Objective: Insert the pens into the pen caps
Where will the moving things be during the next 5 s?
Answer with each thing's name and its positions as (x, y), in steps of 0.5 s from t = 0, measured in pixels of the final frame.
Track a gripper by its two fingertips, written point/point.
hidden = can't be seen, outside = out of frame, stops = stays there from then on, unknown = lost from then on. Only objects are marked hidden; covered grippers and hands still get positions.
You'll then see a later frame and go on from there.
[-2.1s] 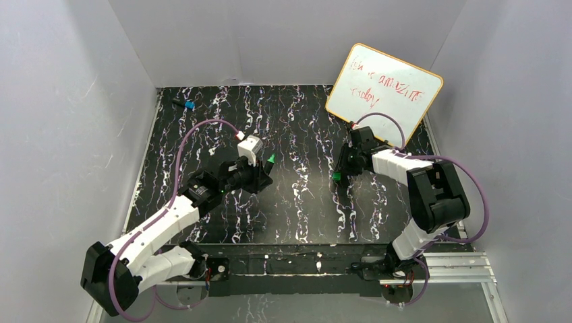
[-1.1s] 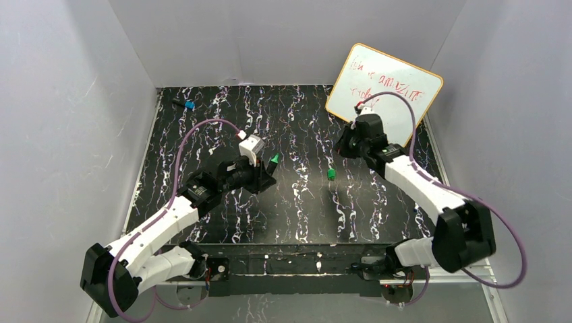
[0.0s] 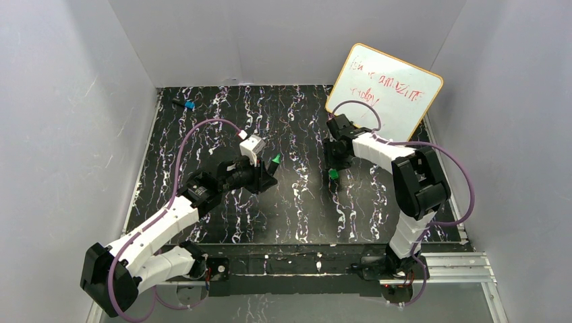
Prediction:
black highlighter with green tip: (272, 168) (272, 169) (272, 169) (273, 171) (282, 175) (284, 172) stops
green pen cap: (333, 174) (331, 177) (332, 177) hidden (312, 143) (299, 148) (295, 148) (294, 148) (294, 151) (292, 155) (290, 156)
robot's left gripper: (275, 179)/(277, 180) (274, 180)/(276, 181) (274, 180)/(276, 181) (274, 181)/(276, 182) (277, 183)/(279, 184) (288, 185)/(290, 186) (290, 178)/(292, 179) (295, 181)/(297, 182) (292, 181)/(295, 182) stops
robot's right gripper: (326, 169)/(336, 169) (326, 175)/(336, 174) (326, 176)/(335, 174) (323, 174)/(329, 173) (322, 137)/(328, 138) (311, 135)/(316, 137) (295, 143)/(300, 145) (290, 141)/(296, 142) (293, 142)/(299, 142) (291, 145)/(297, 145) (291, 149)/(296, 149)

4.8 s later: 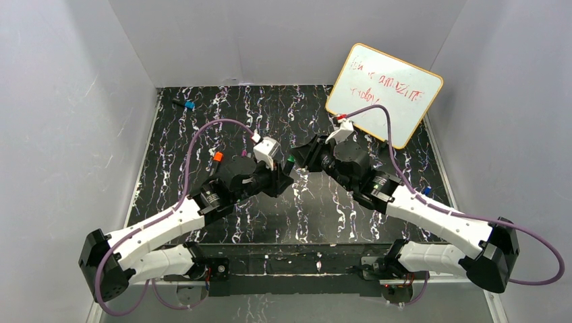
black highlighter with green tip: (286, 170) (283, 170) (278, 172) (278, 173) (279, 170) (277, 167) (275, 165) (278, 167) (280, 167) (284, 166) (287, 165)
green pen cap: (293, 155) (284, 159) (282, 160) (284, 159) (288, 154) (286, 150) (282, 149) hidden hidden hidden (291, 152)
robot's left gripper: (290, 177)/(292, 178) (292, 176)/(294, 177) (286, 176)/(288, 177) (283, 180)/(285, 182) (281, 178)/(283, 180) (280, 172)/(282, 174) (278, 171)/(280, 173) (284, 169)/(286, 171) (289, 175)/(291, 177) (293, 173)/(294, 175) (296, 173)/(297, 175)
robot's right gripper: (291, 149)/(297, 150) (282, 152)/(287, 152) (280, 153)/(285, 153) (282, 155)/(288, 154) (286, 154)/(292, 153) (280, 148)/(285, 148) (276, 147)/(282, 147) (266, 151)/(279, 148) (263, 145)/(283, 140) (271, 147)/(291, 140) (299, 156)/(319, 144)

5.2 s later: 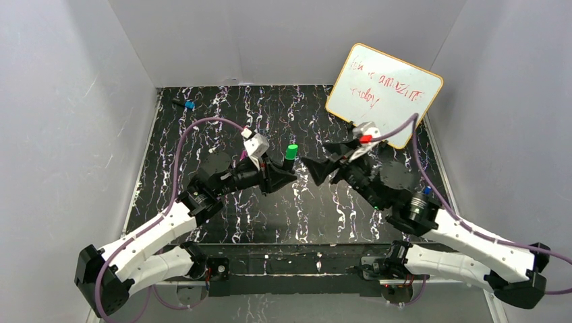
black highlighter with green tip: (288, 165) (292, 172) (291, 173) (290, 174) (289, 175) (287, 177) (288, 178) (287, 178) (287, 177) (286, 174) (286, 172)
green pen cap: (291, 152) (297, 158) (297, 160) (296, 161) (294, 161) (293, 164) (293, 164) (292, 165) (291, 164) (291, 161) (291, 159)
robot's left gripper: (296, 174)/(297, 176) (301, 184)/(301, 187) (300, 187)/(301, 189) (300, 188)/(300, 191) (299, 188)/(299, 191) (297, 190)/(297, 192) (297, 190)/(297, 193) (296, 191)/(296, 194) (296, 188)/(296, 191) (295, 182)/(295, 185) (295, 182)/(295, 185)
robot's right gripper: (302, 156)/(322, 143) (292, 172)/(302, 151) (299, 169)/(310, 149) (293, 171)/(303, 150) (294, 169)/(300, 150) (289, 170)/(292, 151) (289, 166)/(289, 154) (288, 161)/(288, 160) stops

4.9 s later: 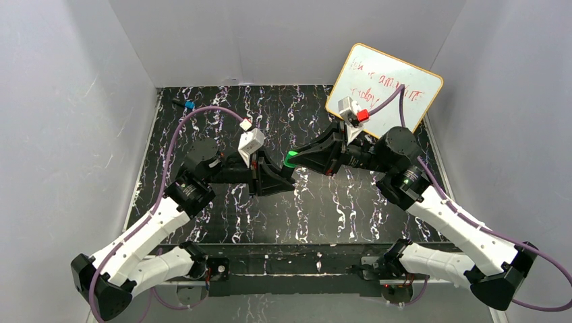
black highlighter with green tip: (286, 172) (286, 172) (285, 171) (283, 168) (282, 165) (282, 163) (282, 163) (279, 167) (278, 169) (273, 172) (271, 173)
green pen cap: (291, 159) (291, 159) (290, 158) (288, 156) (287, 152) (287, 151) (289, 150) (286, 156) (285, 159) (278, 161) (275, 161)
robot's left gripper: (295, 182)/(295, 184) (294, 182)/(294, 184) (292, 180)/(292, 182) (291, 176)/(292, 179) (291, 174)/(291, 176) (291, 170)/(291, 172) (291, 170)/(290, 173) (288, 176)/(286, 179) (286, 177)/(285, 180) (281, 178)/(281, 182) (281, 183)/(281, 186)
robot's right gripper: (288, 156)/(288, 155) (287, 157)/(287, 156) (287, 157)/(287, 156) (284, 155)/(284, 154) (281, 153)/(281, 152) (281, 151)/(281, 150) (280, 151)/(280, 150) (278, 158)/(278, 157) (277, 160)/(277, 159) (269, 162)/(270, 161) (266, 181)/(268, 171)

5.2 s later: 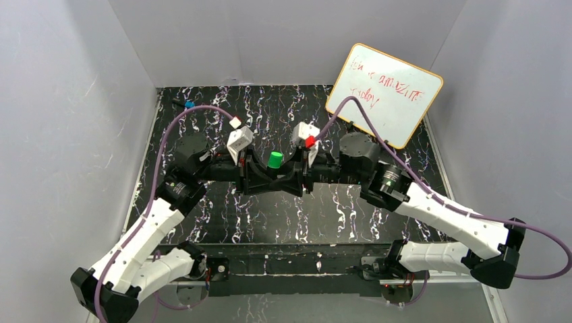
black highlighter with green tip: (272, 173) (268, 158) (273, 171) (273, 179) (268, 177) (263, 174) (257, 170) stops
green pen cap: (275, 160) (269, 144) (276, 158) (277, 168) (271, 166) (265, 162) (258, 159) (257, 159) (258, 160) (260, 155) (262, 157)
robot's left gripper: (282, 182)/(282, 184) (280, 169)/(281, 172) (283, 169)/(284, 172) (283, 187)/(283, 189) (280, 194)/(280, 196) (268, 184)/(269, 186) (264, 176)/(266, 178) (265, 173)/(266, 176) (264, 173)/(265, 175) (263, 173)/(264, 175) (264, 166)/(266, 168)
robot's right gripper: (267, 186)/(270, 175) (276, 219)/(278, 206) (304, 201)/(310, 182) (304, 180)/(313, 159) (289, 152)/(303, 130) (257, 142)/(271, 123) (250, 138)/(266, 123) (250, 143)/(265, 128) (248, 147)/(263, 133) stops

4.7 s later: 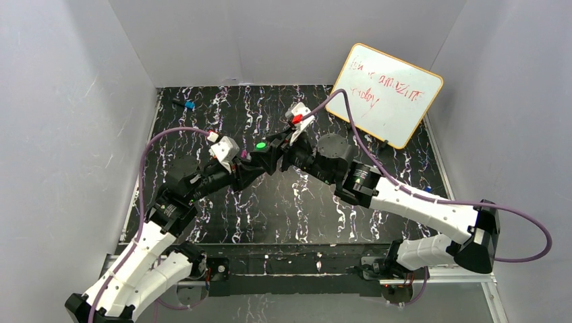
black highlighter with green tip: (256, 163) (259, 172) stops
green pen cap: (260, 150) (263, 160) (264, 160) (264, 160) (264, 159) (265, 159) (265, 163) (263, 163) stops
robot's left gripper: (264, 166)/(265, 168) (267, 177)/(268, 179) (267, 176)/(268, 178) (268, 177)/(269, 179) (268, 174)/(270, 176) (268, 174)/(270, 176) (268, 178)/(270, 180) (269, 177)/(270, 179) (267, 176)/(268, 178) stops
robot's right gripper: (251, 150)/(266, 137) (250, 133)/(265, 119) (252, 122)/(265, 111) (249, 146)/(261, 137) (249, 137)/(261, 126) (258, 125)/(270, 116) (258, 147)/(269, 139) (253, 151)/(264, 142) stops

